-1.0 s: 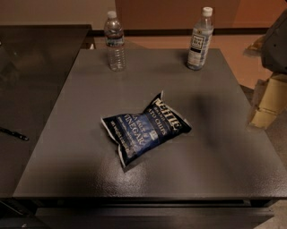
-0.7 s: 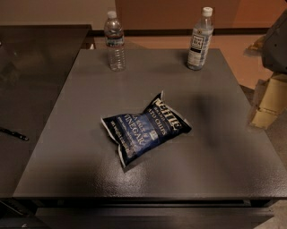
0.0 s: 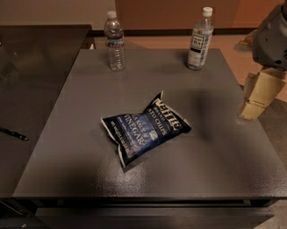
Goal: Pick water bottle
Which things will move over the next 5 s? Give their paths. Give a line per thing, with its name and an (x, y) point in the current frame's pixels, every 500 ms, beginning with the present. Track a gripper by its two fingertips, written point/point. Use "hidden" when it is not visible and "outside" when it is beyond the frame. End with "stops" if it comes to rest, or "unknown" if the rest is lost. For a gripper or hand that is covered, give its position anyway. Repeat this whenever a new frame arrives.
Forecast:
robot gripper: (242, 121)/(235, 47) (215, 110)/(215, 42) (188, 97)/(193, 37) (163, 85)/(174, 32) (141, 73)/(157, 29) (125, 65)/(142, 26) (113, 59)/(132, 24) (108, 56)/(126, 24) (102, 53)/(121, 25) (101, 49)/(117, 27) (105, 43)/(114, 33)

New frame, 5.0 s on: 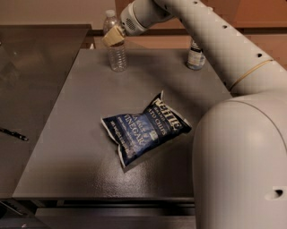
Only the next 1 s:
clear water bottle with red and blue label: (115, 42) (120, 34) (125, 25)
robot gripper: (105, 43)/(114, 33) (110, 34)/(119, 23) (114, 25)/(123, 13)

